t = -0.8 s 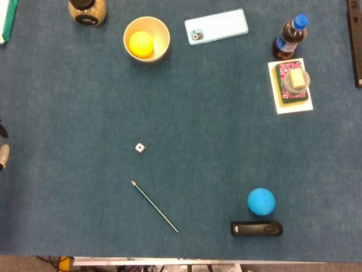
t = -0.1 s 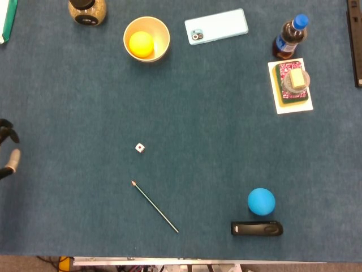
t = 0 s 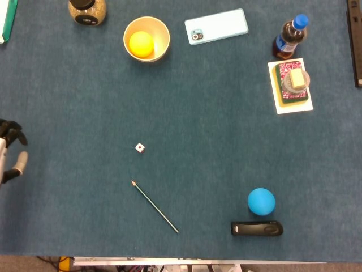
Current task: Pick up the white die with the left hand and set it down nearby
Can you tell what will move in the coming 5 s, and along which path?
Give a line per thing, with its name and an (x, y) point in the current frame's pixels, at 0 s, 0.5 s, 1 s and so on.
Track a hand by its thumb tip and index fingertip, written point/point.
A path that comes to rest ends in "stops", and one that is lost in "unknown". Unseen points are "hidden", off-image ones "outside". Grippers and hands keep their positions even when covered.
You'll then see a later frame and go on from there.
robot hand: (24, 153)/(26, 144) (57, 156)/(59, 147) (99, 156)/(107, 142) (120, 150)/(129, 138) (123, 151)/(132, 140) (126, 152)/(136, 141) (131, 153)/(141, 141) (136, 152)/(147, 139) (137, 151)/(145, 141) (137, 151)/(143, 144) (136, 148)/(141, 139)

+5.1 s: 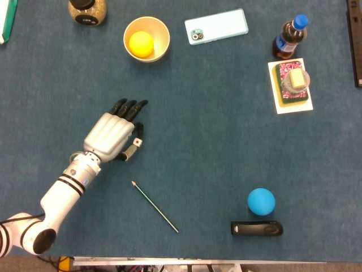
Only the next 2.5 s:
white die: (137, 142) (106, 137) (113, 125) (120, 159) (122, 187) (123, 191)
robot hand: (135, 146)/(140, 138) (104, 142)/(107, 132) (108, 130)/(115, 113) (99, 138)/(106, 102) (82, 142)/(88, 99) (37, 135)/(40, 104)

